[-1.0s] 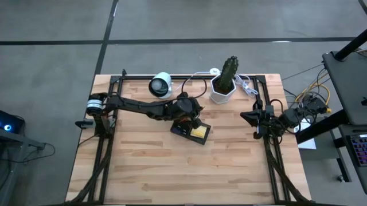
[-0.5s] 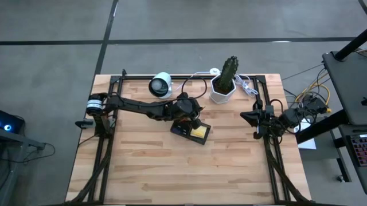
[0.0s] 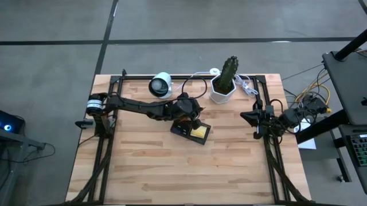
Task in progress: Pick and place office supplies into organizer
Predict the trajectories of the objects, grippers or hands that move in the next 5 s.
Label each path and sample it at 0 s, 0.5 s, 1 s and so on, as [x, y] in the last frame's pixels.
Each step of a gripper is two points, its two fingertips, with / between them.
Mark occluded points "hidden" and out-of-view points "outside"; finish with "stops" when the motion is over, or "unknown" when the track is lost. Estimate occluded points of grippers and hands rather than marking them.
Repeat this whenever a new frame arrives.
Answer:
orange pencil: [196, 113] [197, 113] [197, 113] [197, 114] [197, 110] [194, 110] [189, 113] [189, 115] [188, 120] stops
robot's left gripper: [202, 108]/[202, 108] [201, 107]/[204, 112] [200, 107]/[203, 112] [202, 110]/[202, 110] [204, 106]/[204, 107] [202, 107]/[202, 107] [194, 110]/[195, 110] [193, 111]/[194, 113] [195, 107]/[197, 113] [181, 103]/[181, 103] [155, 110]/[155, 110]

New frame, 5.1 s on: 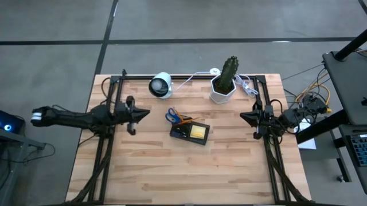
robot's left gripper: [150, 111]/[150, 111] [146, 117]/[146, 117] [145, 116]/[145, 116] [146, 116]/[146, 116] [146, 118]/[146, 118] stops
robot's right gripper: [240, 114]/[240, 114] [240, 114]/[240, 114] [239, 124]/[239, 124] [236, 122]/[236, 122] [233, 122]/[233, 122] stops

